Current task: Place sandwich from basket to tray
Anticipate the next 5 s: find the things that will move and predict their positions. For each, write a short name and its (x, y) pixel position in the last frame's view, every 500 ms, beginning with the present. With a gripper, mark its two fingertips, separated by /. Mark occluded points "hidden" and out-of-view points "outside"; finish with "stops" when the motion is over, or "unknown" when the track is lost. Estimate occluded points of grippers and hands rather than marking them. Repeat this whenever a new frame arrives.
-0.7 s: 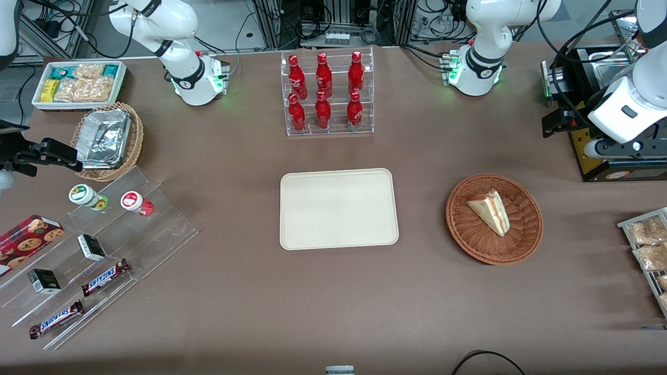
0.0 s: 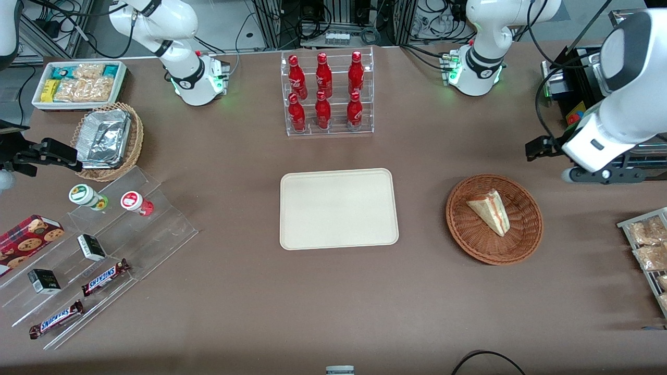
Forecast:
triangular sandwich: (490, 211) (490, 211) (490, 211) (490, 211) (490, 211) (485, 211) (473, 210) (461, 209) (429, 209) (392, 211) (355, 212)
gripper: (530, 157)/(569, 158) (511, 179)/(545, 178) (500, 198)/(526, 185) (494, 209)/(516, 193) (486, 212)/(507, 196) (480, 210)/(496, 198) (486, 204)/(493, 199) (465, 195)/(470, 193) (425, 194)/(431, 193) (377, 198)/(383, 197) (342, 200)/(348, 199)

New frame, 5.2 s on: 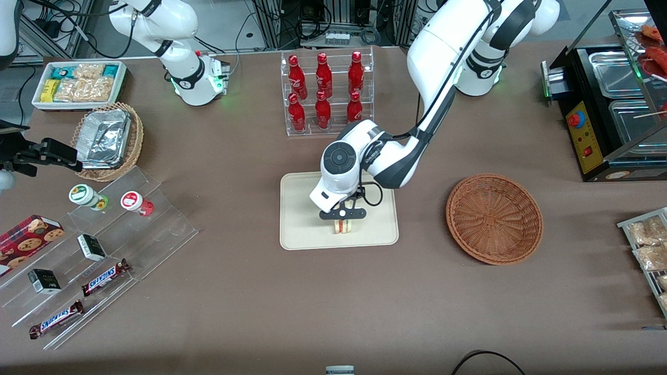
gripper: (340, 200)/(345, 200) (338, 198)/(343, 198) (336, 197)/(342, 196) (337, 198)/(343, 197) (327, 198)/(351, 197) (322, 193)/(352, 191) (349, 193)/(383, 190) (403, 202)/(439, 199) (468, 189)/(507, 190) (515, 166)/(554, 169) (540, 142)/(581, 145)

